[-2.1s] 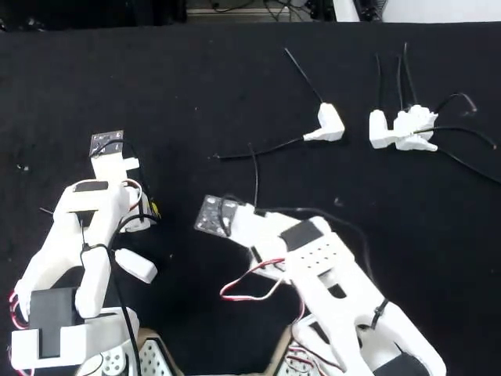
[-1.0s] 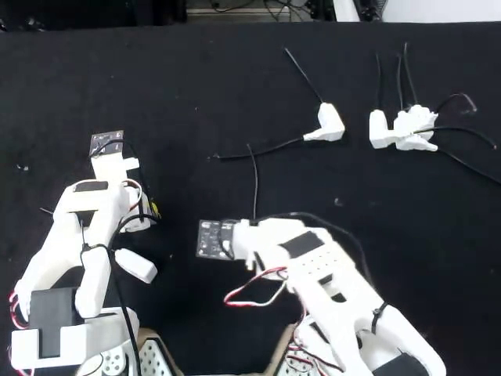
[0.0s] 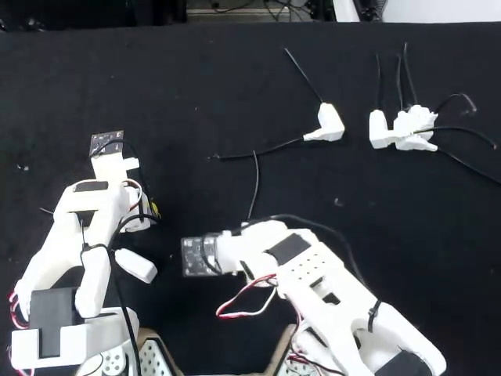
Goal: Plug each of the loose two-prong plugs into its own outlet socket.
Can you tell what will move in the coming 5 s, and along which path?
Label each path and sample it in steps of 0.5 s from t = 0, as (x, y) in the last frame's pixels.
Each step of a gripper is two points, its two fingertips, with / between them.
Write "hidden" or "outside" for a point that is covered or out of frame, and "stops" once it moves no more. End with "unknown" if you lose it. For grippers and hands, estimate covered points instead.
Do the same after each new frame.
white two-prong plug with black cord: (239, 250) (239, 250) (239, 250) (247, 249) (246, 249) (245, 250) (241, 252) (242, 265) hidden hidden (269, 256)
right gripper: (238, 257)/(240, 241) (239, 257)/(238, 241) (240, 257)/(237, 241) (244, 255)/(249, 240) (240, 253)/(249, 240) (247, 257)/(245, 243) (247, 262)/(239, 247) (248, 273)/(238, 260) (257, 281)/(253, 268) (262, 274)/(264, 261) (266, 262)/(272, 250)

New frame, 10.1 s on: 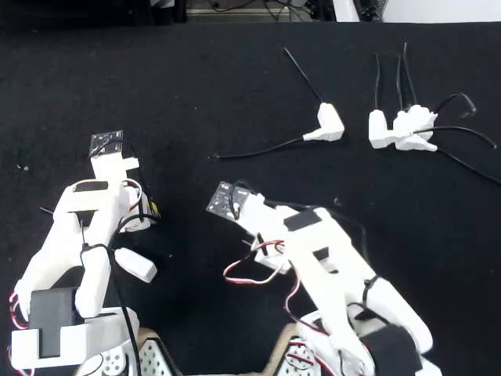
white two-prong plug with black cord: (267, 251) (251, 234) (239, 221) (239, 221) (245, 217) (257, 208) stops
white outlet socket with black cord: (133, 264) (133, 264) (133, 264) (136, 261) (148, 243) (153, 234) (155, 233) (167, 234) (182, 238) (184, 237) (190, 230)
left gripper: (155, 218)/(119, 222) (150, 204)/(113, 209) (140, 209)/(102, 212) (118, 269)/(85, 258) (146, 253)/(116, 244) (148, 239)/(118, 230) (126, 224)/(95, 220) (148, 235)/(117, 230) (173, 238)/(142, 231) (168, 238)/(136, 231) (184, 239)/(152, 232)
right gripper: (262, 257)/(269, 244) (246, 240)/(254, 228) (233, 226)/(242, 215) (233, 226)/(242, 215) (239, 221)/(248, 211) (252, 213)/(261, 203) stops

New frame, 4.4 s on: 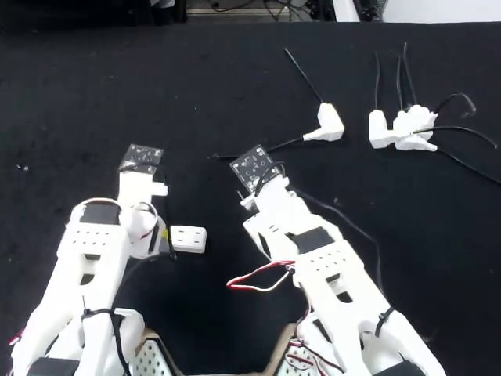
white two-prong plug with black cord: (258, 208) (258, 208) (260, 214) (254, 219) (232, 207) (211, 208) (206, 208) (197, 212) stops
white outlet socket with black cord: (182, 238) (189, 231) (193, 227) stops
left gripper: (165, 238)/(133, 231) (181, 239)/(149, 232) (186, 231)/(153, 224) (177, 217)/(142, 212) (171, 211)/(132, 209) (167, 199)/(123, 197) (163, 191)/(124, 193) (175, 196)/(139, 194) (178, 196)/(142, 194) stops
right gripper: (252, 212)/(261, 202) (252, 212)/(261, 202) (254, 219)/(264, 209) (249, 224)/(258, 213) (226, 212)/(235, 201) (206, 213)/(214, 201) (200, 213)/(209, 202) (193, 216)/(201, 205) stops

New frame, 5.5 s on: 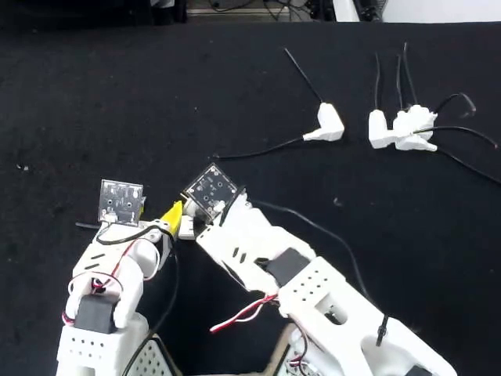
white two-prong plug with black cord: (199, 212) (202, 212) (202, 212) (212, 214) (222, 217) (224, 216) (215, 210) (207, 203) stops
left gripper: (181, 201)/(146, 197) (186, 207)/(149, 201) (192, 215)/(155, 208) (168, 208)/(131, 208) (144, 201)/(107, 207) (127, 196)/(91, 206) (122, 193)/(86, 205) (119, 192)/(83, 204) stops
right gripper: (193, 217)/(203, 206) (196, 217)/(206, 207) (196, 217)/(206, 207) (206, 219)/(216, 209) (216, 221)/(226, 211) (219, 220)/(228, 210) (209, 215)/(219, 205) (202, 208)/(211, 197) stops

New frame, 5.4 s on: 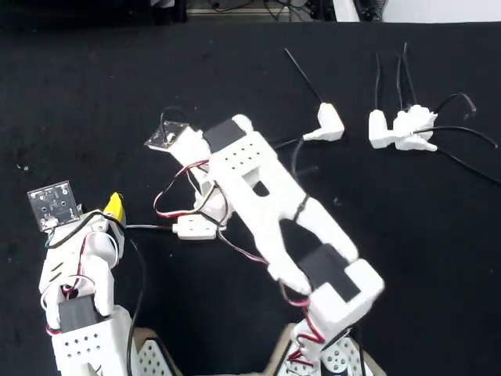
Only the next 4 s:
white two-prong plug with black cord: (210, 206) (251, 204) (269, 207) (279, 212) (297, 214) (315, 216) (324, 221) (322, 222) (292, 241)
white outlet socket with black cord: (193, 227) (193, 227) (200, 230) (209, 233) (215, 235) (221, 236) (226, 237) stops
left gripper: (117, 193)/(81, 204) (151, 211)/(113, 211) (173, 222)/(136, 219) (190, 232)/(155, 227) (208, 242)/(175, 234) (226, 252)/(196, 242) (240, 256)/(210, 245) (245, 259)/(211, 247) (166, 209)/(127, 209)
right gripper: (204, 211)/(214, 201) (246, 209)/(255, 199) (264, 212)/(273, 202) (273, 217)/(283, 207) (291, 219)/(301, 209) (309, 221)/(319, 210) (319, 226)/(328, 216) (317, 227)/(326, 217) (286, 246)/(296, 236)

